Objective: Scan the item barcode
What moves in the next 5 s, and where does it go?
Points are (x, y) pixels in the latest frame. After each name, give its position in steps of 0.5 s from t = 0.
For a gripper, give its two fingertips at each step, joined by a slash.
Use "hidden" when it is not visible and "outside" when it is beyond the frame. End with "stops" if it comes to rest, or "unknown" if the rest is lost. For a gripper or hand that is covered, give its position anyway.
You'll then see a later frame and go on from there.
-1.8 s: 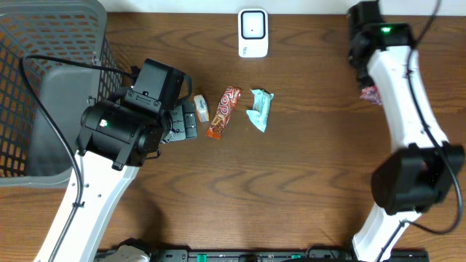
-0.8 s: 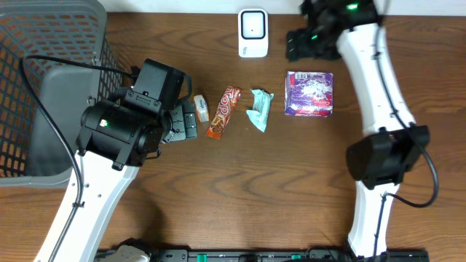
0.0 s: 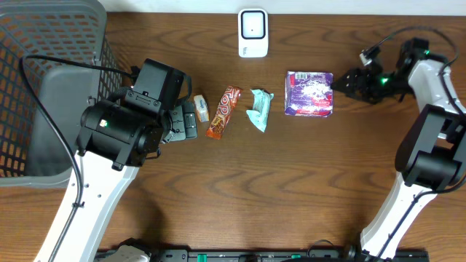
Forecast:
purple and pink package: (309, 94) (311, 96) (339, 93) (348, 90) (321, 92) (320, 92) (308, 79) (274, 23) (259, 20) (403, 44) (434, 71)
robot's right gripper: (332, 86)/(346, 93) (318, 101)/(318, 101) (378, 83)/(378, 83) (325, 91)/(337, 90) (302, 60)/(332, 57) (336, 86)/(353, 92) (318, 92)/(318, 92) (271, 28)/(272, 29) (271, 28)/(272, 29) (412, 56)/(413, 58) (450, 41)/(450, 73)

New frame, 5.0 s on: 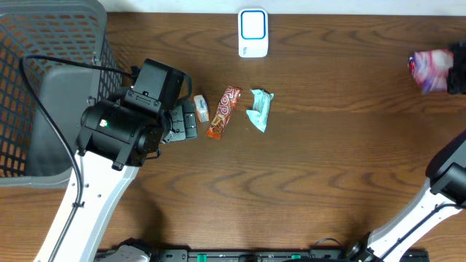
teal packet: (260, 109) (260, 109) (260, 109) (260, 109) (263, 111) (273, 111) (284, 110) (282, 111) (280, 111) (281, 111) (272, 82)
robot's right gripper: (450, 41)/(450, 73) (350, 27)/(357, 51) (262, 83)/(286, 90) (249, 102)/(268, 99) (254, 113)/(271, 111) (278, 113)/(286, 111) (282, 107)/(297, 106) (280, 104)/(294, 103) (269, 97)/(285, 95) (270, 111)/(283, 107) (273, 87)/(273, 87)

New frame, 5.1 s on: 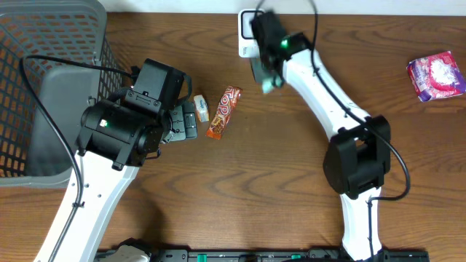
teal packet: (269, 75) (248, 10) (322, 40) (376, 61) hidden (401, 71) stops
orange-red candy bar: (224, 112) (224, 112) (224, 112) (224, 112) (224, 112) (224, 112) (224, 112) (223, 112) (223, 113) (222, 113) (239, 99)
robot's right gripper: (266, 62)/(266, 62) (245, 13)/(246, 13) (315, 29)/(315, 29) (386, 65)/(411, 63) (330, 53)/(355, 57) (233, 83)/(257, 90) (217, 101)/(240, 112) (225, 107)/(239, 114) (221, 104)/(236, 112) (221, 114)/(226, 116) (250, 104)/(250, 104)

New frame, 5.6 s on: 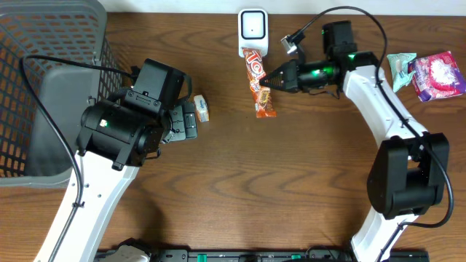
orange-red candy bar: (259, 82) (259, 75) (261, 55) (248, 76) (248, 76) (249, 77) (258, 84) (273, 95) (286, 103) (291, 104) (282, 103)
robot's right gripper: (261, 81)/(261, 81) (262, 69)/(262, 69) (265, 49)/(265, 49) (258, 31)/(258, 31) (263, 45)/(272, 52) (229, 71)/(241, 77) (251, 92)/(261, 96) (272, 95)/(295, 101) (281, 106)/(298, 110) (285, 108)/(297, 110) (287, 109)/(287, 109)

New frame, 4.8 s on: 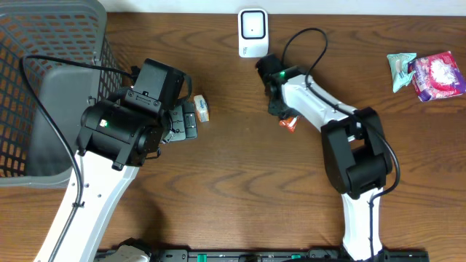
orange-red candy bar: (293, 104) (245, 98) (225, 97) (225, 97) (234, 95) (276, 101) (287, 102) (288, 100) (276, 99) (266, 98) (266, 98)
robot's right gripper: (292, 110)/(292, 110) (254, 91)/(254, 91) (259, 101)/(264, 103) (214, 94)/(237, 95) (234, 98)/(245, 98) (272, 103)/(296, 100) (272, 107)/(296, 99) (289, 104)/(289, 104) (275, 99)/(275, 99) (281, 107)/(282, 109) (264, 91)/(283, 103)

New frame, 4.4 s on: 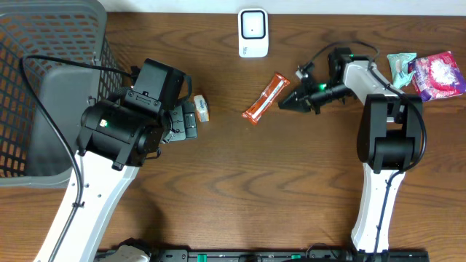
orange-red candy bar: (266, 98) (266, 98) (262, 97) (270, 97) (295, 101) (323, 106) (324, 107) (324, 108) (321, 110) (313, 115) (309, 116)
robot's right gripper: (280, 106)/(280, 106) (268, 92)/(285, 104) (255, 93)/(269, 102) (266, 99)/(266, 99) (327, 94)/(327, 94) (312, 110)/(324, 108) (278, 81)/(307, 75) (329, 86)/(354, 90) (314, 106)/(323, 107) (312, 112)/(312, 112) (292, 115)/(292, 115)

